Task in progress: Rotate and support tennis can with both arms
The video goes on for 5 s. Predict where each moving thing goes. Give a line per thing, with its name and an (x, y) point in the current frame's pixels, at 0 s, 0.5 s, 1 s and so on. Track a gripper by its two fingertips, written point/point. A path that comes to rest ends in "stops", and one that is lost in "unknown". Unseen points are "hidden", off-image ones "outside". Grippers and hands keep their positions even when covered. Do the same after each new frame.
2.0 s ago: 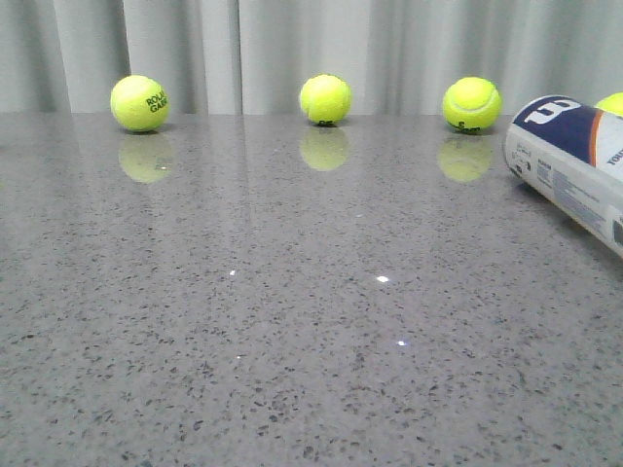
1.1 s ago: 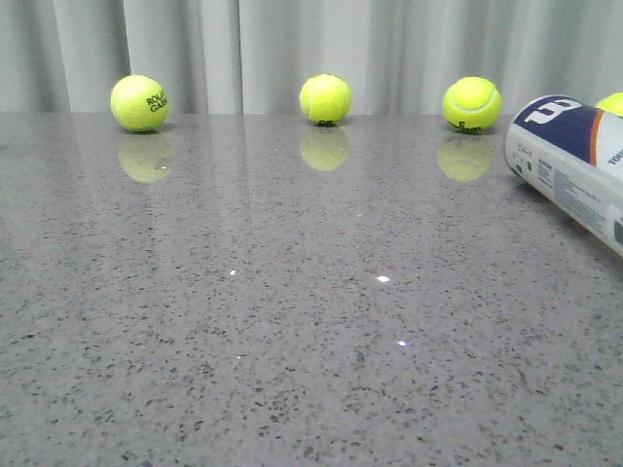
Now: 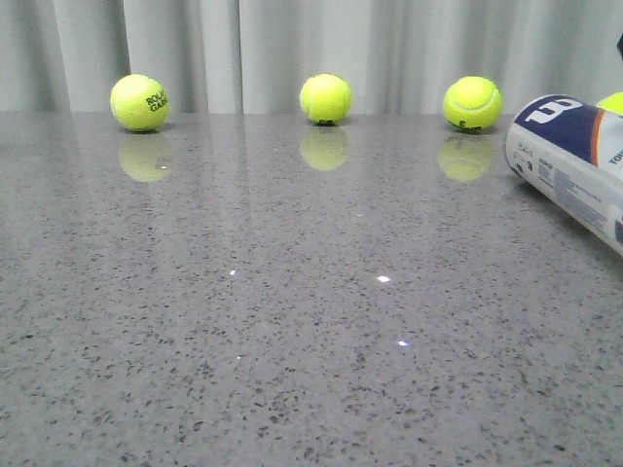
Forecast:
white and blue tennis can: (594, 169) (592, 169) (572, 98) (484, 83) (433, 140) (419, 159) (415, 159) (403, 149) (387, 131) (379, 125) (381, 127)
robot's right gripper: outside (543, 161)/outside (522, 98)/(586, 112) (432, 102)/(433, 76) (387, 168)/(383, 135) (385, 170)/(381, 130) (386, 147)/(382, 108) (444, 41)/(444, 41) (454, 45)/(454, 45) (458, 76)/(458, 76) (620, 43)/(620, 43)

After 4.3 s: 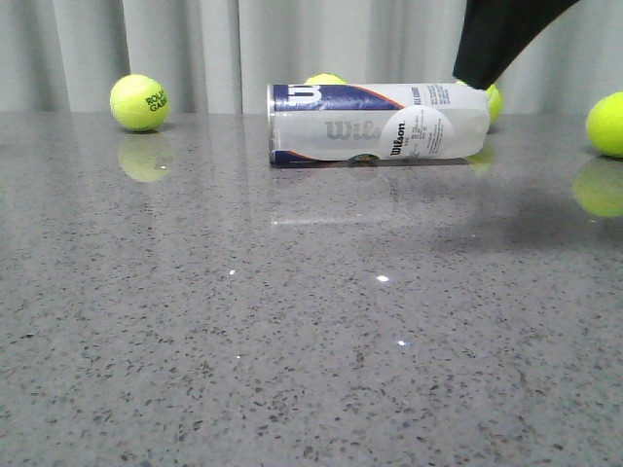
white and blue tennis can: (378, 124) (380, 126) (388, 134) (399, 146) (398, 144) (392, 137) (385, 131) (387, 132) (411, 133) (404, 100) (333, 47)
robot's left gripper: outside outside outside outside outside outside (112, 81)/(148, 15) (246, 112)/(278, 59) (313, 112)/(323, 94) (334, 55)/(335, 52) outside
robot's right gripper: (456, 64)/(456, 64) (532, 61)/(532, 61) outside outside stops

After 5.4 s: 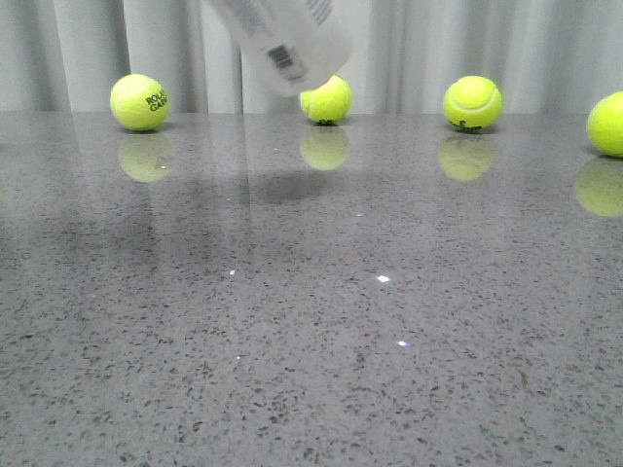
white and blue tennis can: (265, 2) (230, 41) (234, 54) (239, 67) (244, 72) (249, 72) (255, 72) stops

